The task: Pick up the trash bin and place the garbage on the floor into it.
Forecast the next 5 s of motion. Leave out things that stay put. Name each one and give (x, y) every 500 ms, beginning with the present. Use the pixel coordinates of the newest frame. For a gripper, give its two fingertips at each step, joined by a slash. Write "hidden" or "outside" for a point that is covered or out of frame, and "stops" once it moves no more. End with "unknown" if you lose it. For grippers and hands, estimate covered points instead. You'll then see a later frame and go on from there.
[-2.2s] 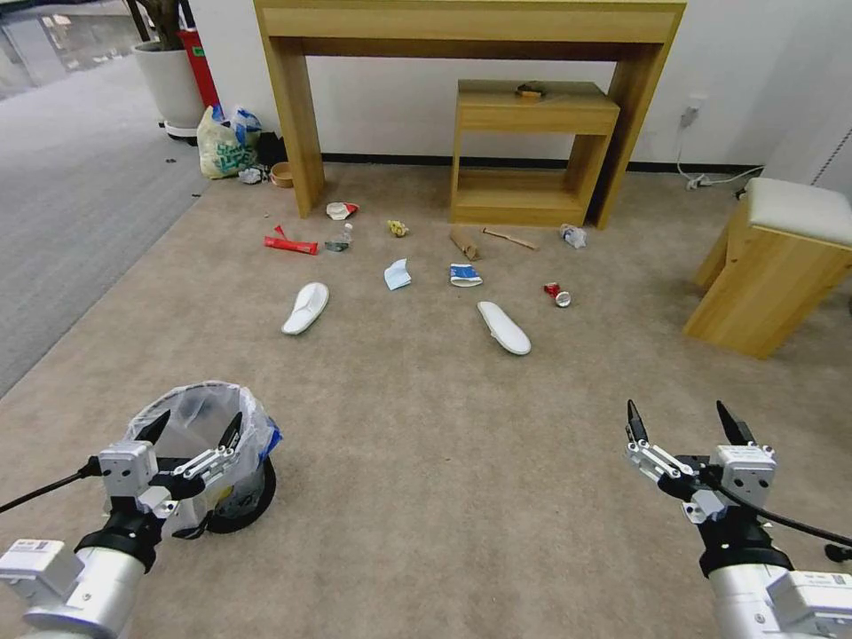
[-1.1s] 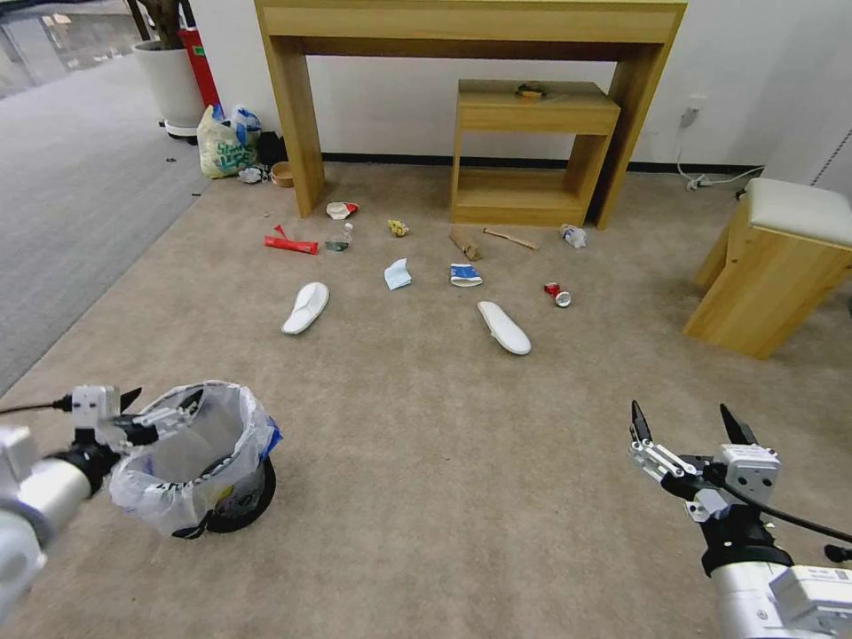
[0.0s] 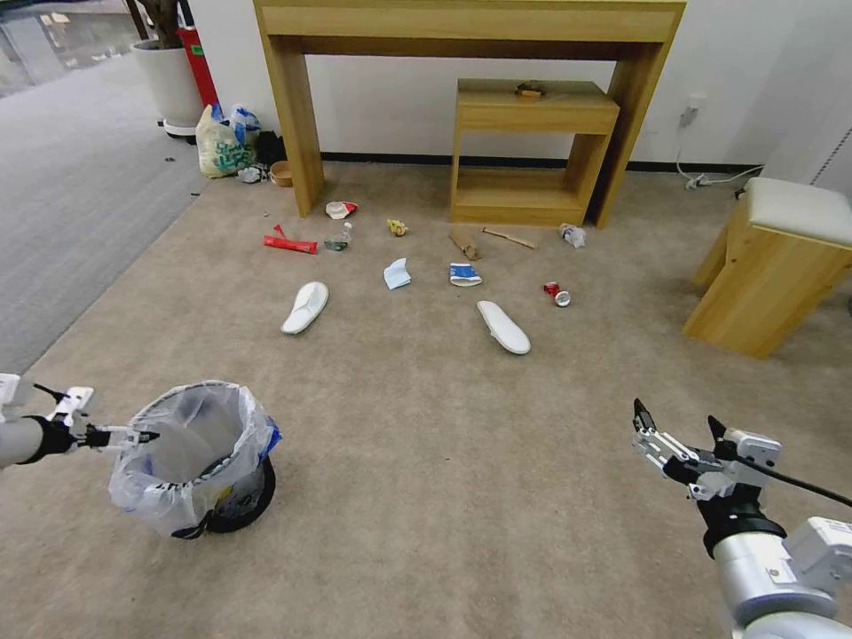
trash bin with plastic liner: (198, 461) (198, 461) (198, 461) (198, 463) (194, 464) (206, 455) (234, 473) (251, 519) (272, 540) (278, 546) (279, 547)
white slipper: (306, 308) (306, 308) (306, 308) (306, 308) (306, 308) (306, 308) (306, 308) (306, 308) (306, 308) (306, 308) (324, 316)
white slipper: (505, 327) (505, 327) (505, 327) (505, 327) (505, 327) (505, 327) (505, 327) (505, 327) (505, 327) (505, 327) (527, 337)
robot's left gripper: (108, 432)/(156, 436) (134, 434)/(179, 438) (139, 441)/(171, 444) (156, 442)/(161, 442) (153, 440)/(153, 440) (156, 426)/(157, 426) (192, 433)/(192, 433) (190, 503)/(191, 503) (215, 531)/(215, 531) (218, 539)/(219, 539) (226, 534)/(226, 534)
robot's right gripper: (713, 418)/(639, 402) (717, 436)/(643, 414) (716, 435)/(644, 411) (721, 435)/(648, 410) (723, 432)/(650, 408) (717, 429)/(646, 405) (722, 432)/(650, 407) (713, 432)/(642, 407) (707, 420)/(635, 401) (715, 405)/(640, 389) (726, 407)/(649, 388)

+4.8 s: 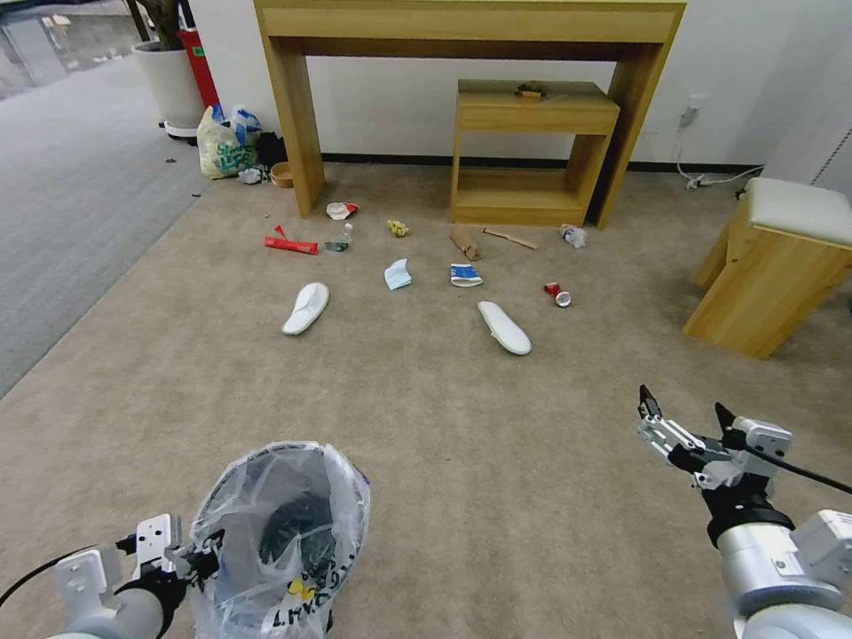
trash bin with plastic liner: (278, 547) (281, 548) (283, 548) (285, 549) (286, 550) (287, 551) (290, 551) (293, 534) (287, 527) (281, 531) (280, 531)
white slipper: (306, 308) (344, 325) (381, 342) (411, 373) (442, 405) (467, 445) (474, 470) stops
white slipper: (505, 327) (554, 347) (602, 367) (652, 400) (703, 435) (754, 479) (777, 508) stops
robot's left gripper: (223, 535)/(223, 535) (226, 535)/(226, 535) (227, 535)/(228, 535) (229, 536)/(229, 536) (229, 538)/(230, 537) (232, 539)/(232, 539) (234, 540)/(234, 540) (238, 516)/(239, 516) (232, 510)/(233, 510) (225, 517)/(225, 517) (225, 518)/(225, 518)
robot's right gripper: (722, 407)/(646, 389) (724, 407)/(648, 387) (724, 410)/(649, 389) (723, 410)/(648, 389) (721, 412)/(646, 392) (718, 413)/(644, 393) (713, 427)/(640, 408) (686, 435)/(622, 420) (610, 432)/(560, 431) (513, 432)/(471, 435) (501, 444)/(461, 446)

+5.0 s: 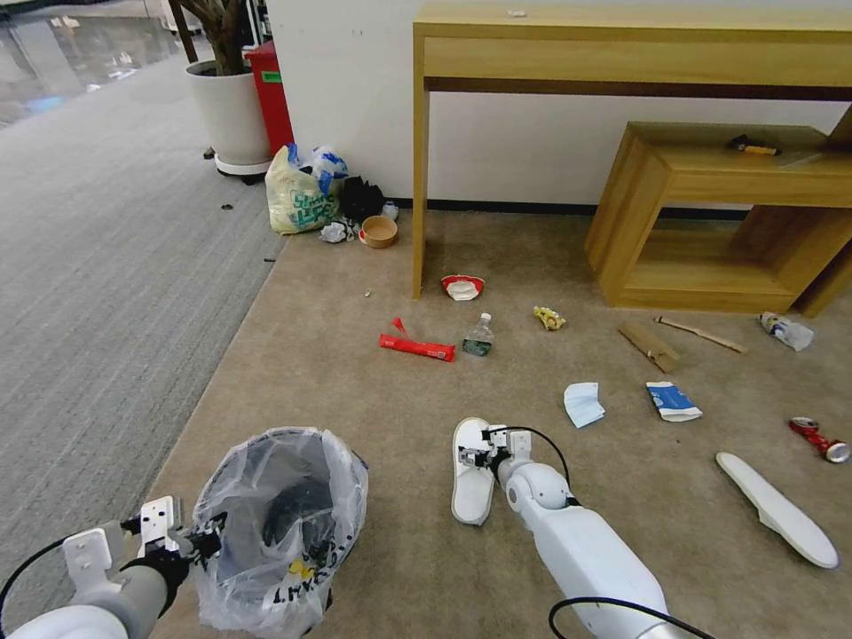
trash bin with plastic liner: (280, 531) (280, 531) (280, 530) (280, 514) (281, 498) (292, 503) (310, 514) (317, 517) (319, 517) (316, 514) (311, 512)
white slipper: (474, 471) (473, 471) (471, 471) (475, 425) (479, 379) (369, 293) (245, 375) (253, 420) (267, 449) (261, 465) (278, 484)
robot's left gripper: (225, 519)/(225, 518) (225, 518)/(225, 518) (225, 517)/(225, 517) (226, 512)/(226, 511) (228, 486)/(228, 486) (239, 483)/(240, 483) (262, 488)/(262, 488) (275, 487)/(275, 487) (276, 488)/(276, 487) (271, 490)/(271, 490) (265, 490)/(265, 490)
robot's right gripper: (500, 445)/(461, 447) (488, 449)/(465, 450) (480, 449)/(473, 450) (483, 439)/(482, 439) (482, 353)/(482, 353) (373, 269)/(373, 269) (240, 354)/(239, 354) (243, 402)/(243, 402) (254, 433)/(253, 434) (276, 421)/(249, 453) (302, 422)/(256, 477)

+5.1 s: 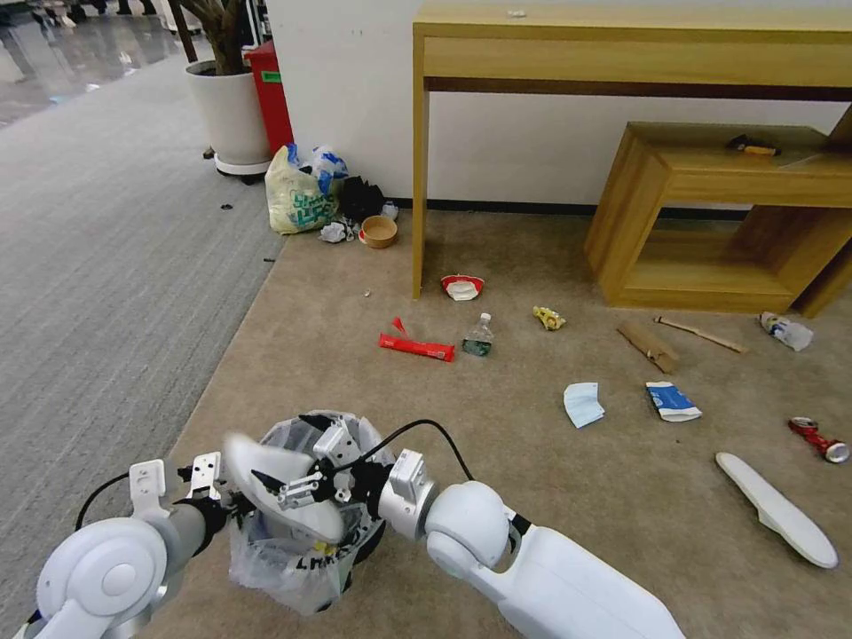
trash bin with plastic liner: (310, 511) (307, 511) (304, 510) (307, 514) (310, 517) (319, 519) (323, 523) (326, 528) stops
white slipper: (284, 489) (292, 504) (301, 519) (305, 522) (307, 524) (315, 526) (320, 530) (323, 534) stops
white slipper: (779, 510) (779, 510) (779, 510) (779, 510) (765, 513) (707, 509) (663, 508) (623, 507) (592, 506) (598, 506) (603, 506)
robot's left gripper: (262, 489)/(262, 489) (254, 491)/(255, 491) (252, 492)/(252, 492) (256, 492)/(256, 492) (260, 493)/(260, 493) (268, 494)/(268, 494) (278, 501)/(278, 501) stops
robot's right gripper: (304, 415)/(256, 470) (388, 352)/(340, 387) (528, 357)/(478, 374) (575, 387)/(523, 395) (589, 389)/(535, 396) (599, 398)/(545, 406) (618, 412)/(563, 419) (628, 461)/(577, 466) (617, 508)/(571, 512) (603, 513)/(570, 515) (598, 517)/(589, 517)

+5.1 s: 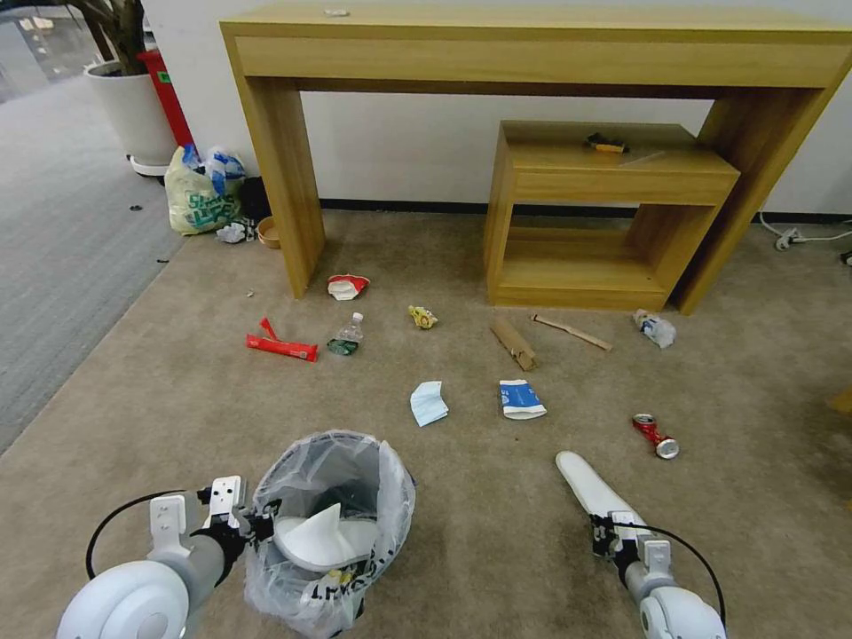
trash bin with plastic liner: (329, 532) (330, 531) (331, 524) (339, 514) (344, 502) (341, 493) (328, 503) stops
white slipper: (326, 539) (327, 537) (327, 530) (336, 522) (344, 509) (342, 501) (328, 513) stops
white slipper: (604, 506) (606, 488) (592, 416) (498, 339) (365, 366) (299, 419) (330, 480) (335, 490) stops
robot's left gripper: (279, 505)/(279, 505) (279, 502)/(280, 502) (279, 494)/(279, 494) (293, 486)/(294, 486) (303, 467)/(303, 467) (300, 465)/(300, 465) (284, 476)/(284, 476) (282, 481)/(283, 481) (269, 480)/(270, 480) (279, 480)/(279, 480) (282, 481)/(282, 481)
robot's right gripper: (597, 517)/(595, 517) (607, 504)/(607, 504) (603, 434)/(603, 434) (538, 346)/(538, 346) (358, 370)/(357, 370) (320, 434)/(319, 434) (351, 451)/(337, 466) (450, 372)/(409, 398) (543, 377)/(493, 390) stops

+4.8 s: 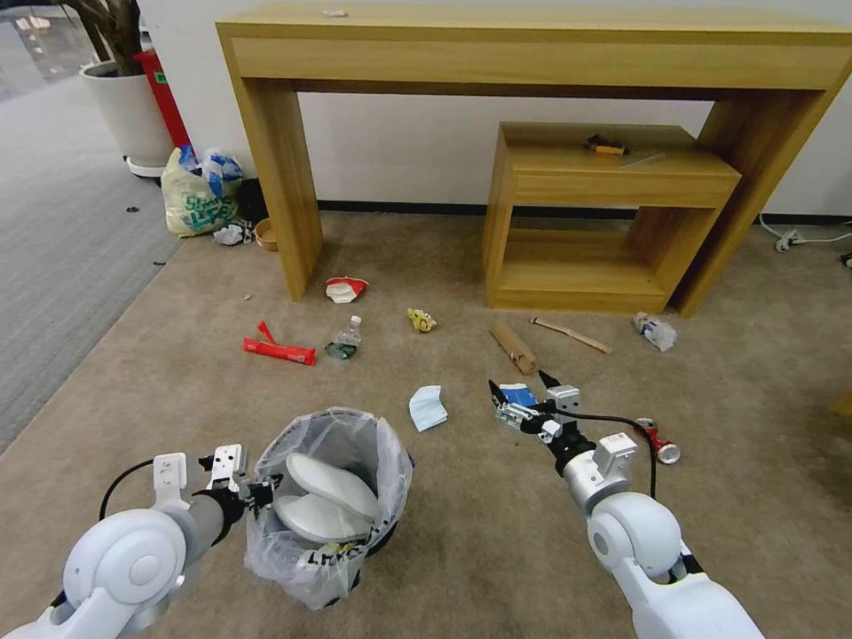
trash bin with plastic liner: (328, 507) (332, 507) (333, 509) (333, 512) (334, 514) (333, 515) (334, 515) (332, 511) (313, 497) (310, 487) (311, 486)
white slipper: (324, 519) (326, 518) (328, 520) (329, 522) (330, 523) (329, 526) (330, 526) (328, 521) (310, 509) (306, 501) (308, 498)
white slipper: (333, 487) (336, 486) (337, 489) (338, 491) (339, 493) (338, 495) (339, 495) (335, 490) (317, 478) (314, 470) (315, 468)
robot's left gripper: (280, 480)/(281, 480) (283, 481)/(284, 481) (284, 483)/(284, 483) (285, 485)/(286, 485) (286, 486)/(286, 486) (285, 488)/(285, 488) (286, 487)/(287, 487) (283, 484)/(284, 484) (265, 473)/(265, 473) (261, 466)/(261, 466) (262, 463)/(262, 463)
robot's right gripper: (541, 373)/(492, 383) (536, 379)/(487, 389) (535, 378)/(486, 389) (532, 379)/(483, 390) (531, 382)/(481, 393) (532, 384)/(483, 395) (534, 385)/(485, 395) (527, 390)/(481, 401) (504, 411)/(472, 436) (452, 423)/(428, 452) (445, 437)/(420, 463)

